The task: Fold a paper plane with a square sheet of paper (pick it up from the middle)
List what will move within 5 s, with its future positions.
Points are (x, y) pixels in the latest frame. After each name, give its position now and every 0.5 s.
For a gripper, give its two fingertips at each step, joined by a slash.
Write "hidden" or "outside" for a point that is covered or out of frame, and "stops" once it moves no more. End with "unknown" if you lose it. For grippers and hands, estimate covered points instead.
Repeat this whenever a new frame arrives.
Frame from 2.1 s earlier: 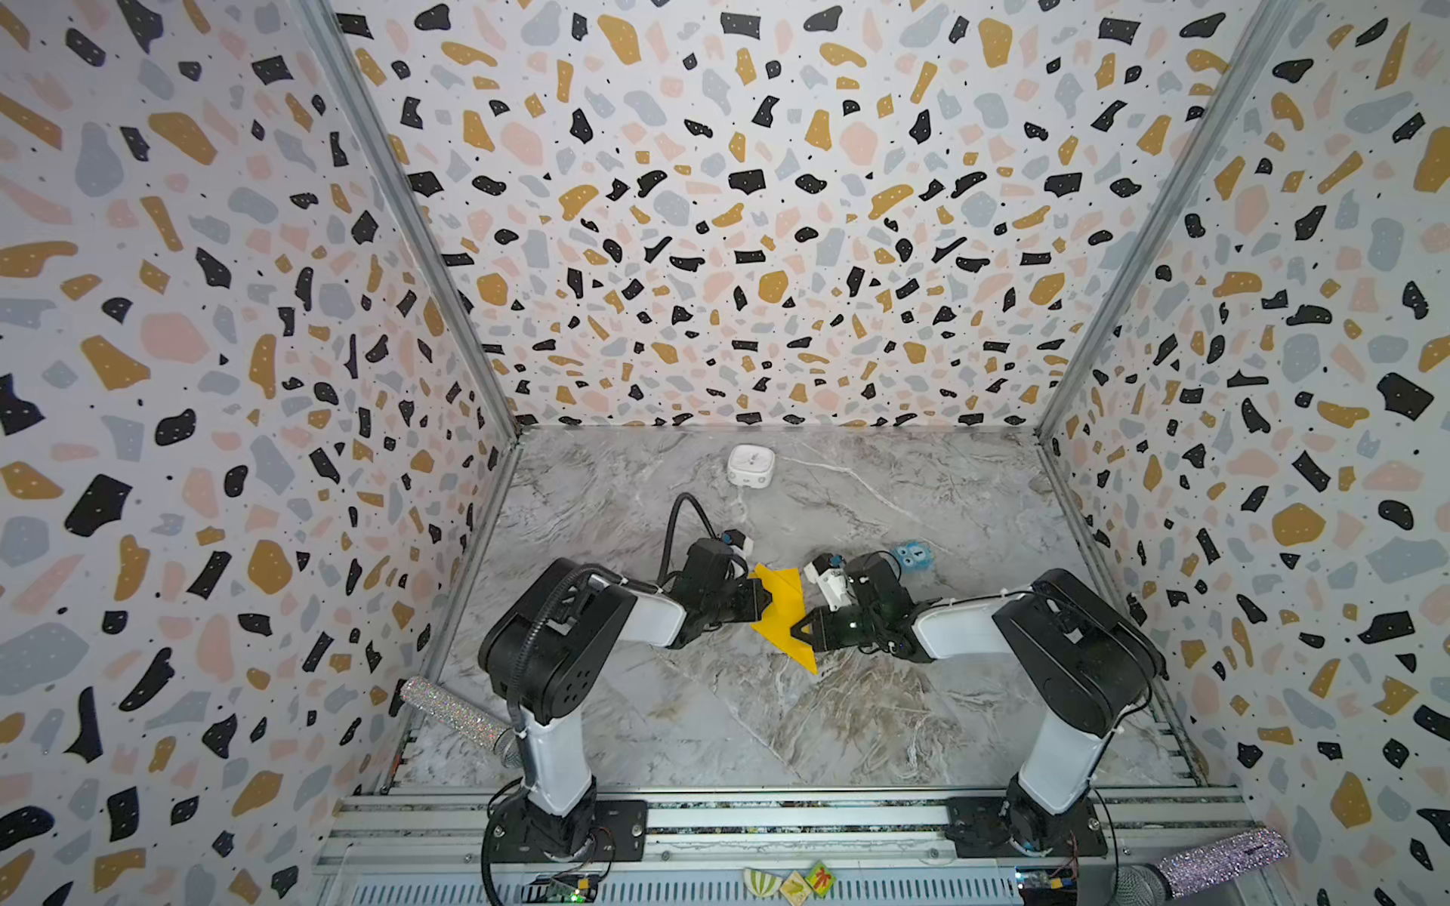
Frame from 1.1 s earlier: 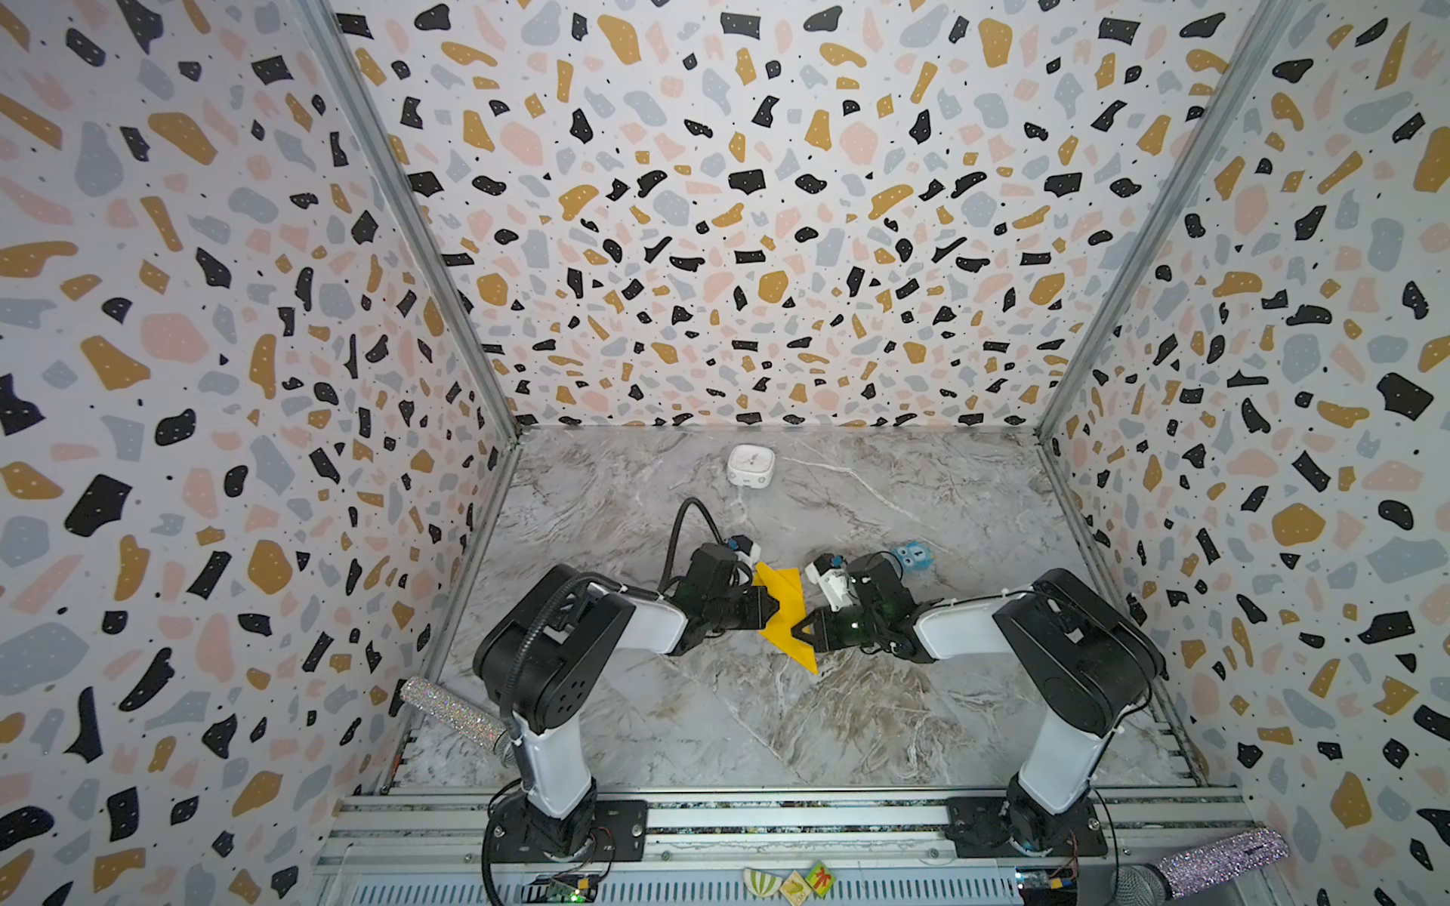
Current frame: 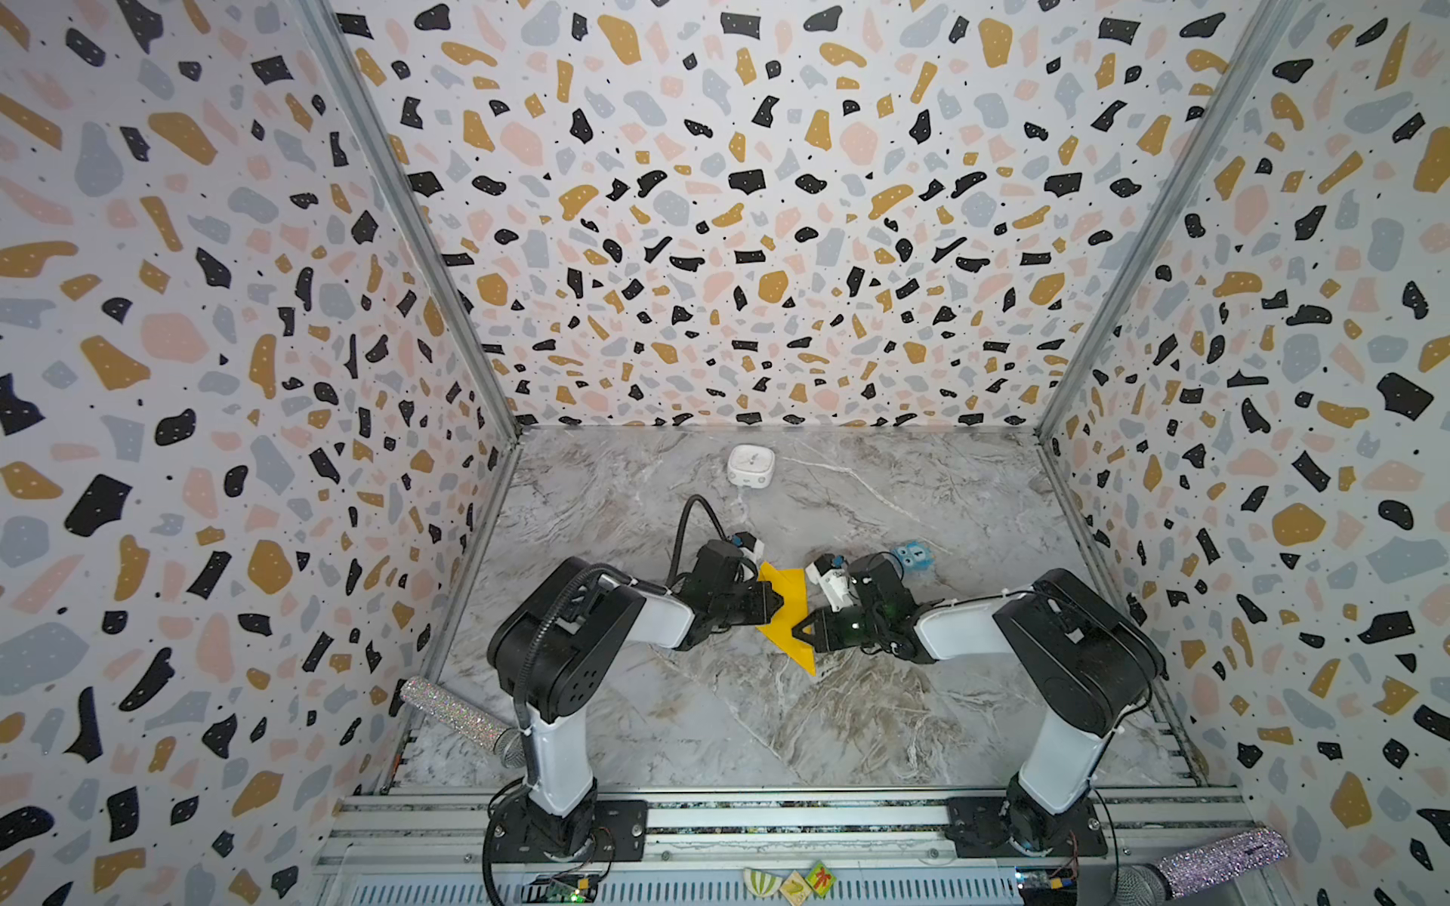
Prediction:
robot's left gripper: (776, 598)/(779, 598) (764, 582)/(767, 582) (757, 572)/(760, 572) (751, 562)/(754, 562) (772, 567)/(775, 567) (777, 588)/(779, 587) (766, 576)/(768, 576) (753, 564)/(755, 564) (739, 551)/(744, 550) (713, 556)/(741, 548) (716, 589)/(749, 577)
robot's right gripper: (797, 634)/(798, 634) (797, 634)/(798, 634) (798, 634)/(798, 634) (798, 634)/(798, 634) (798, 634)/(798, 634) (798, 634)/(798, 634) (798, 634)/(798, 634) (798, 634)/(798, 634) (801, 635)/(802, 635) (806, 602)/(821, 600) (808, 608)/(817, 606)

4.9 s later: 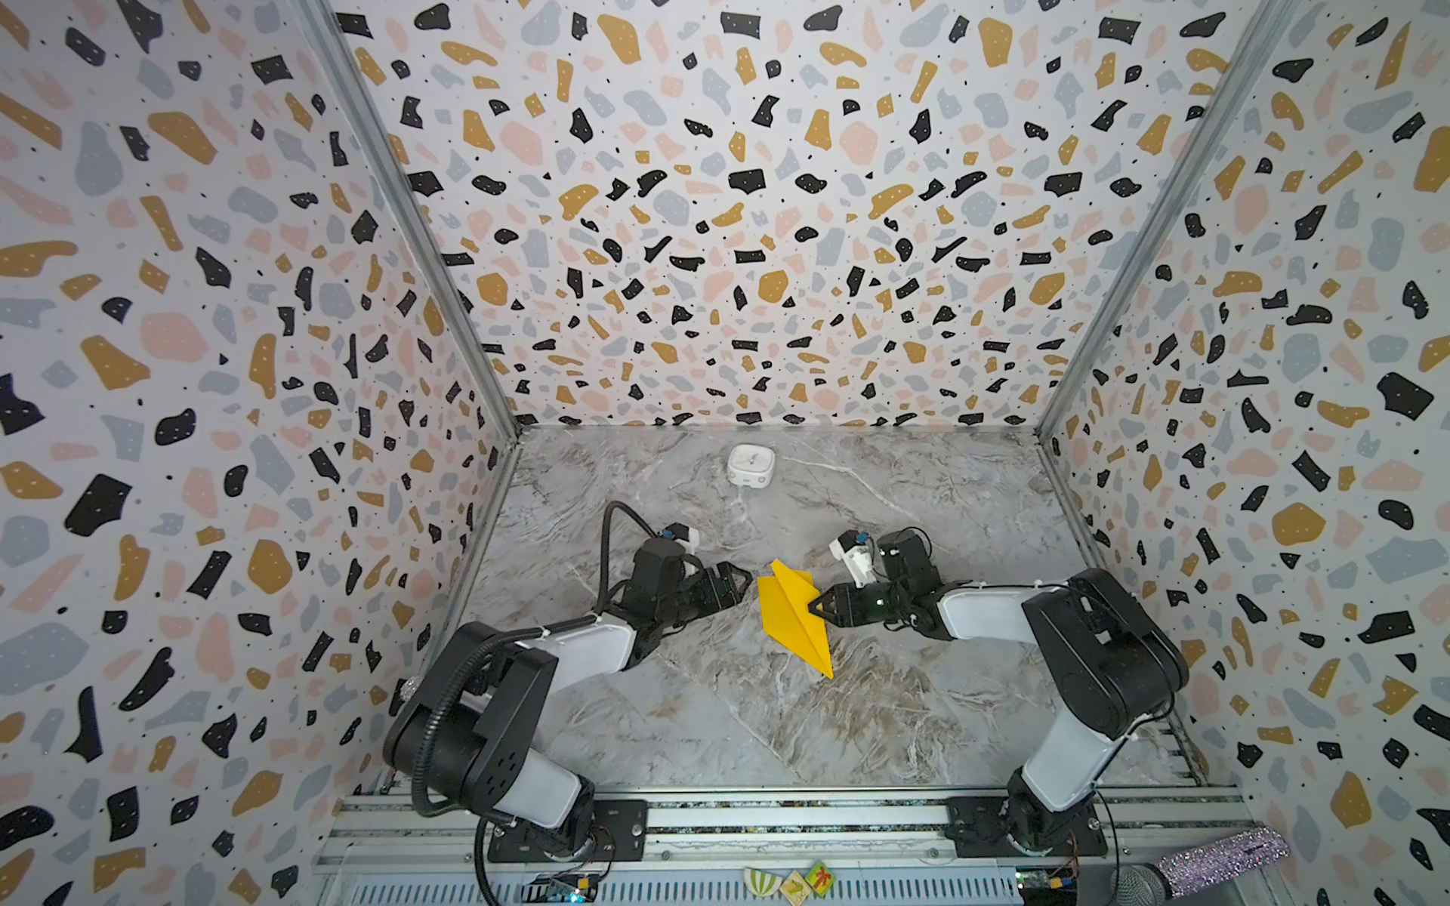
yellow folded paper: (797, 616) (788, 599) (778, 582) (778, 572) (775, 566) (720, 560) (664, 565) (698, 585) (717, 595) stops
robot's left gripper: (714, 587)/(747, 576) (747, 601)/(774, 593) (779, 589)/(797, 588) (787, 574)/(794, 576) (787, 573)/(788, 573) (736, 542)/(736, 542) (674, 567)/(674, 567) (707, 593)/(711, 595) (771, 622)/(795, 630) (701, 589)/(742, 590) (679, 608)/(717, 609)
robot's right gripper: (809, 607)/(820, 605) (805, 600)/(805, 600) (800, 580)/(800, 580) (801, 575)/(801, 575) (808, 571)/(808, 572) (882, 537)/(902, 538) (909, 538)/(938, 544) (911, 542)/(940, 548) (908, 552)/(937, 559) (875, 570)/(904, 575) (856, 581)/(884, 585)

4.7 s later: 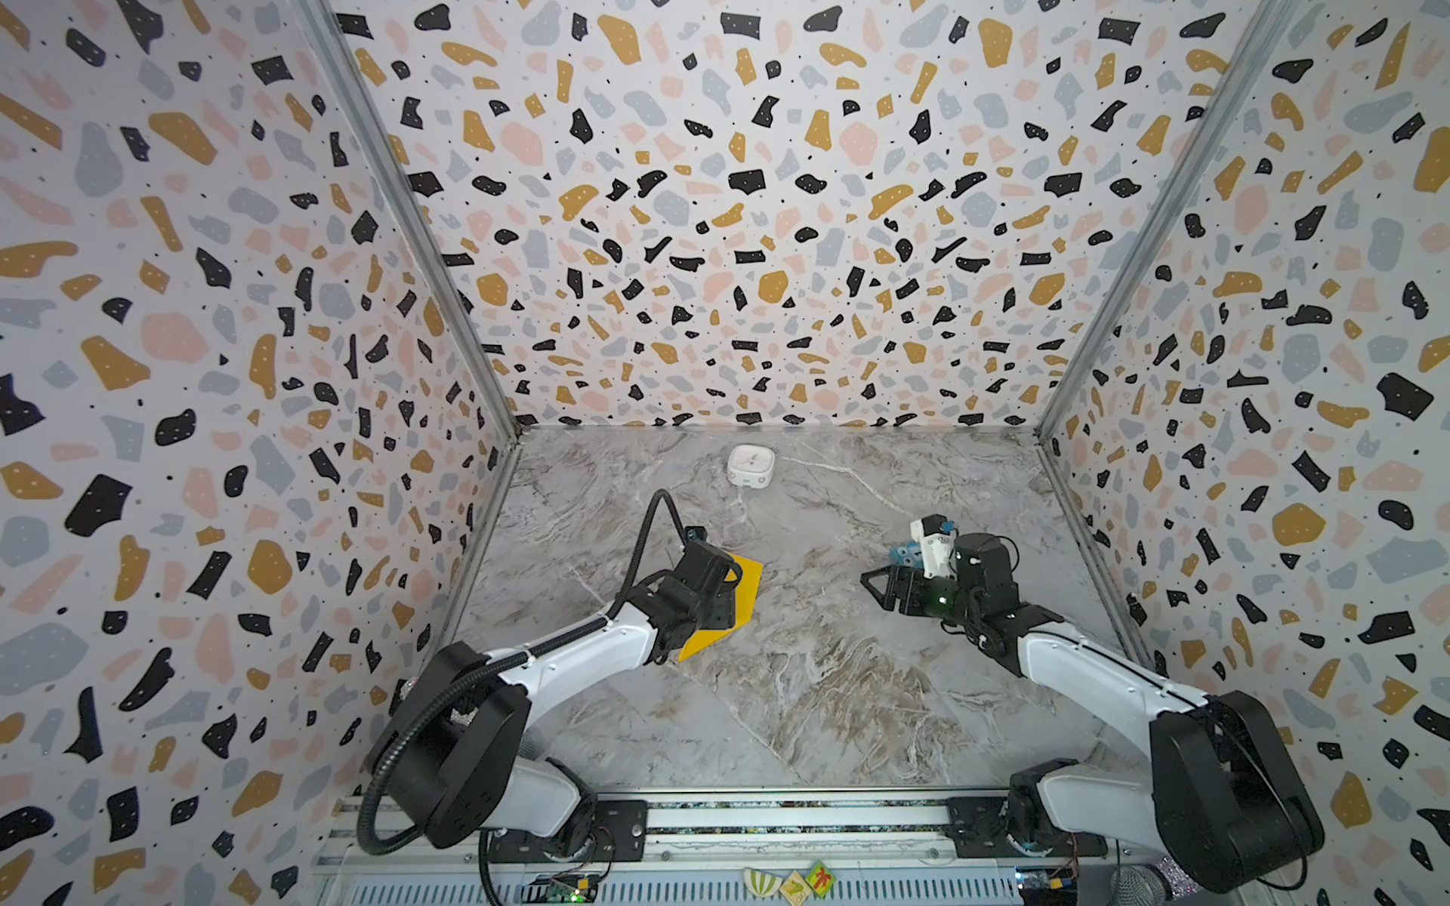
yellow folded paper: (718, 600) (717, 598) (716, 596) (717, 592) (733, 590) (751, 590) (767, 595) stops
robot's left gripper: (691, 594)/(729, 594) (674, 614)/(710, 615) (666, 624)/(693, 623) (682, 616)/(695, 616) (717, 620)/(725, 620) (729, 623)/(733, 623) (733, 622)/(739, 623) (744, 621)/(750, 622) stops
robot's right gripper: (863, 577)/(892, 581) (851, 585)/(880, 588) (843, 591)/(871, 594) (835, 596)/(863, 599) (810, 618)/(836, 618) (768, 600)/(780, 600) (762, 603)/(773, 603) (772, 611)/(783, 611) (767, 618)/(773, 619) (768, 618)/(773, 619) (796, 608)/(808, 613)

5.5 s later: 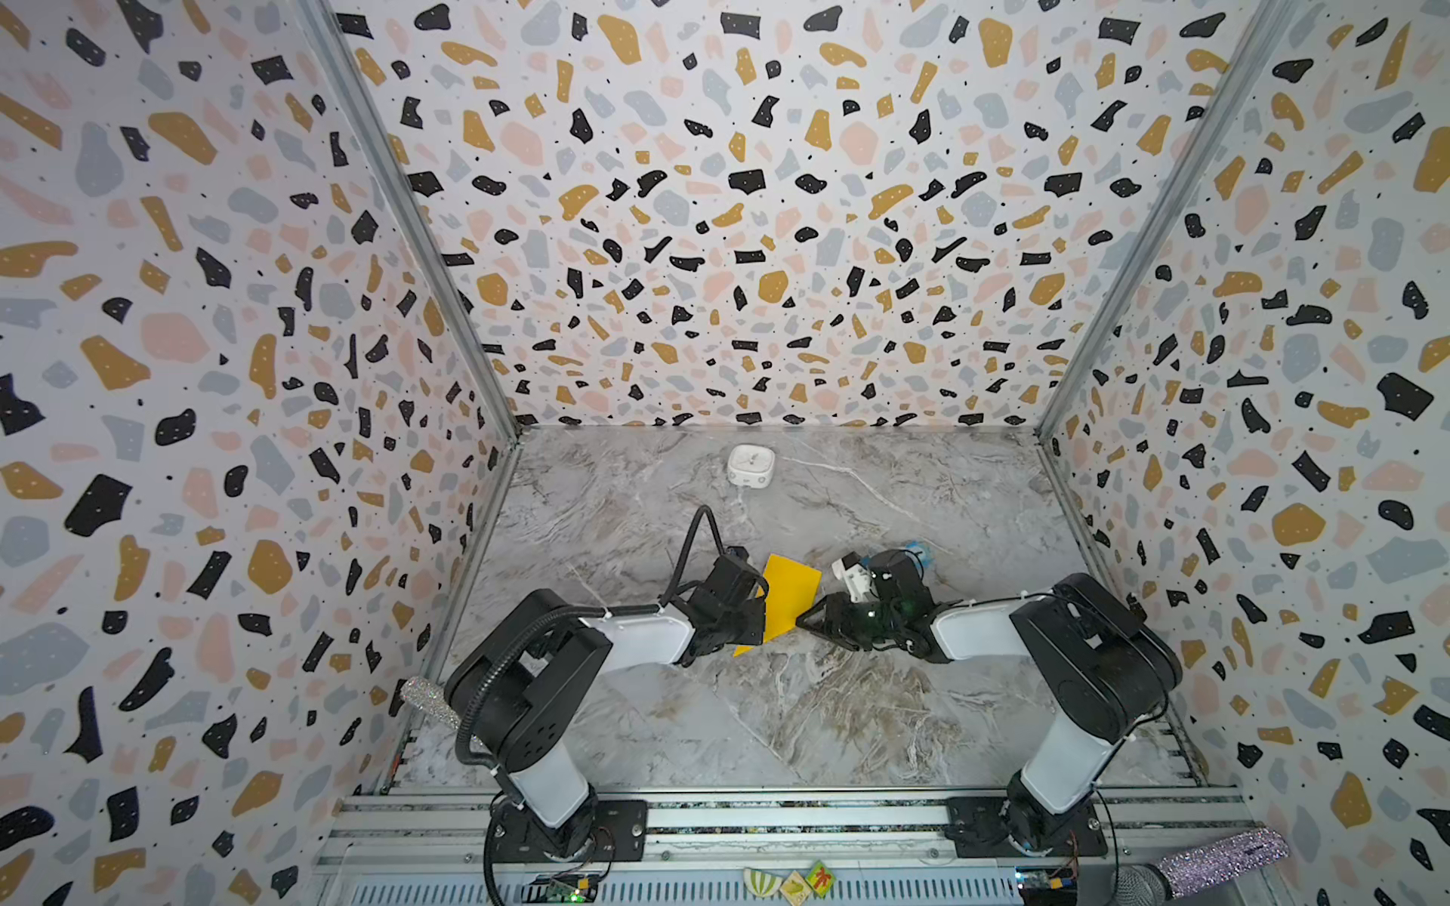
yellow folded paper: (777, 598) (777, 598) (801, 595) (819, 595) (821, 599) (819, 601) (822, 602) (825, 605) stops
robot's left gripper: (754, 618)/(754, 618) (756, 619)/(756, 619) (775, 598)/(794, 605) (793, 615)/(819, 639) (799, 618)/(816, 640) (800, 623)/(814, 641) (802, 626)/(812, 639) (810, 631)/(812, 634) stops
robot's right gripper: (797, 621)/(810, 629) (783, 614)/(787, 619) (807, 609)/(807, 609) (824, 613)/(824, 614) (823, 615)/(823, 616) (821, 617)/(822, 618) (821, 618)/(822, 620) (820, 617)/(823, 625) (846, 587)/(860, 609) (852, 601)/(868, 610) (831, 624)/(849, 623)

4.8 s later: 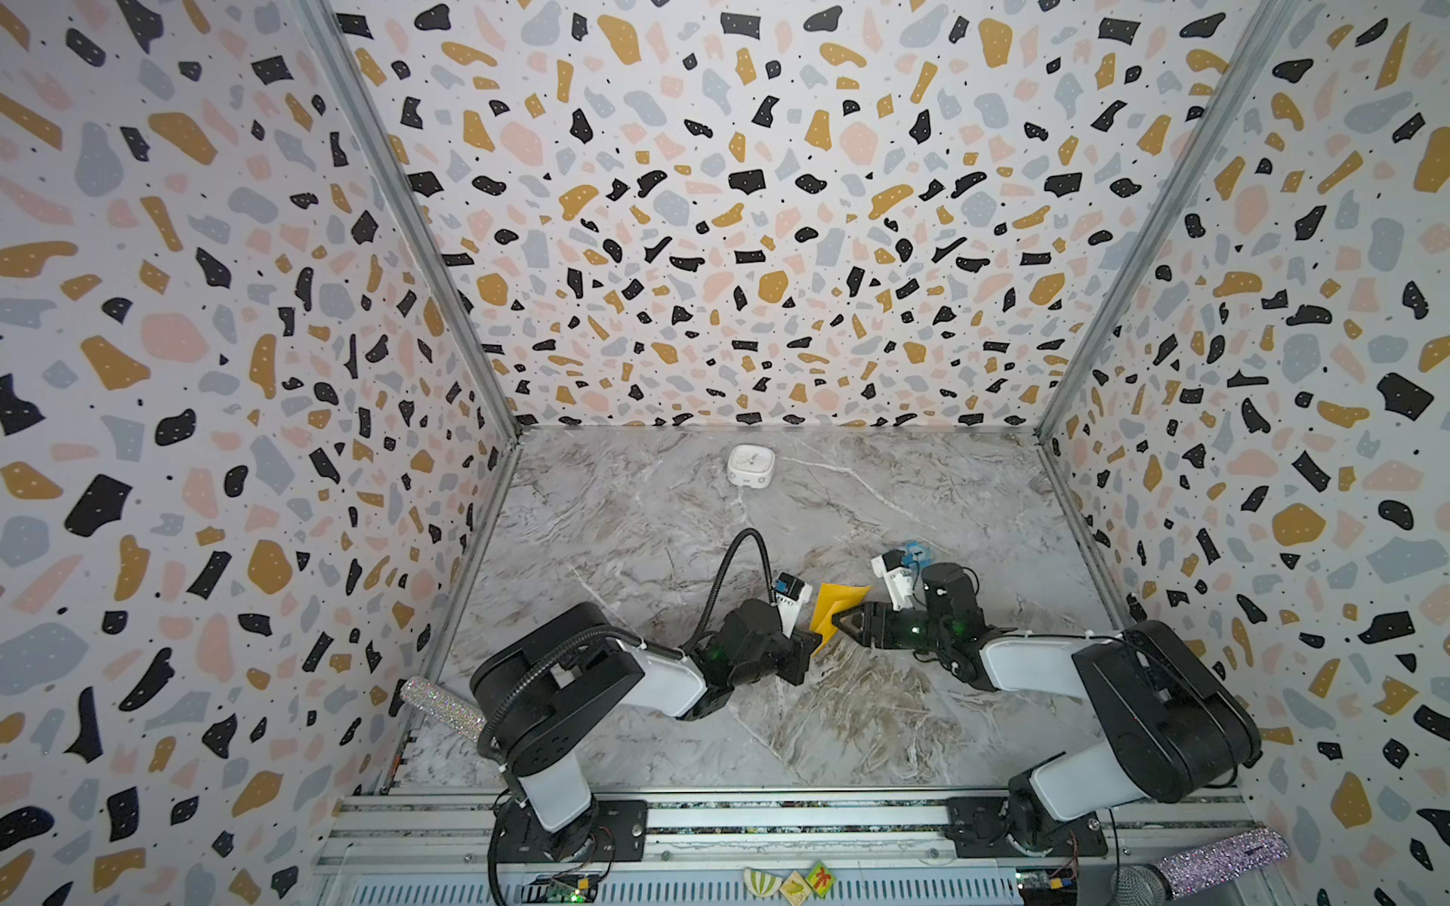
yellow folded paper: (829, 614) (825, 612) (815, 608) (805, 604) (797, 603) stops
robot's left gripper: (819, 638)/(819, 638) (808, 637)/(808, 637) (803, 640)/(803, 640) (794, 639)/(794, 639) (791, 638)/(795, 638) (788, 638)/(790, 638) (783, 634)/(783, 634) stops
robot's right gripper: (835, 617)/(852, 619) (821, 616)/(840, 614) (815, 610)/(836, 608) (812, 614)/(832, 609) (796, 607)/(817, 601) (793, 604)/(816, 598) (794, 605)/(816, 600) (790, 601)/(812, 595) stops

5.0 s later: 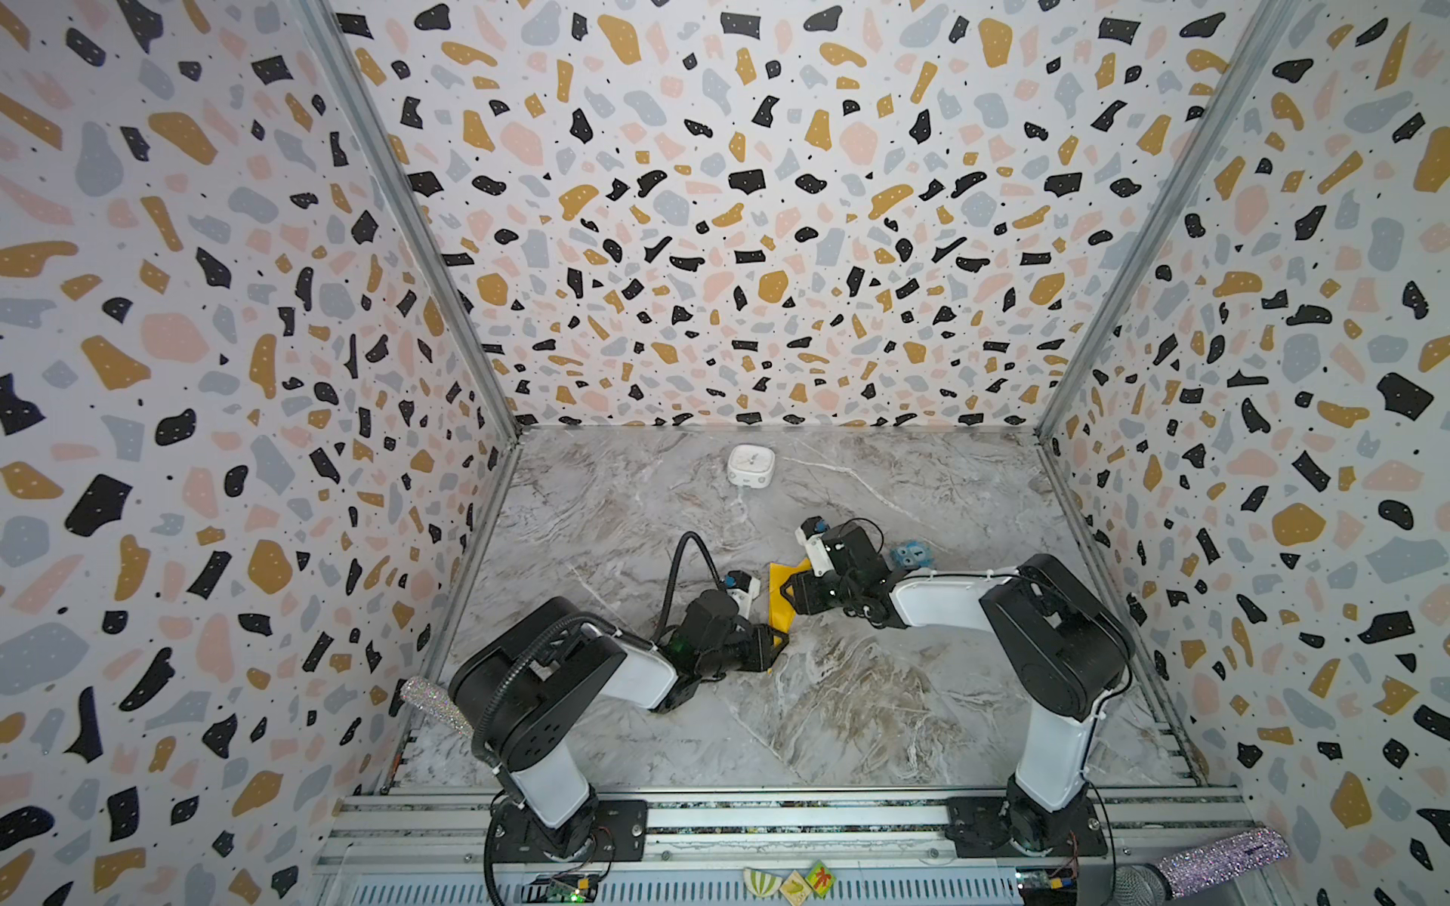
robot's right gripper: (785, 592)/(809, 587) (786, 592)/(809, 587) (786, 592)/(808, 587) (799, 603)/(821, 599) (782, 627)/(790, 625) stops

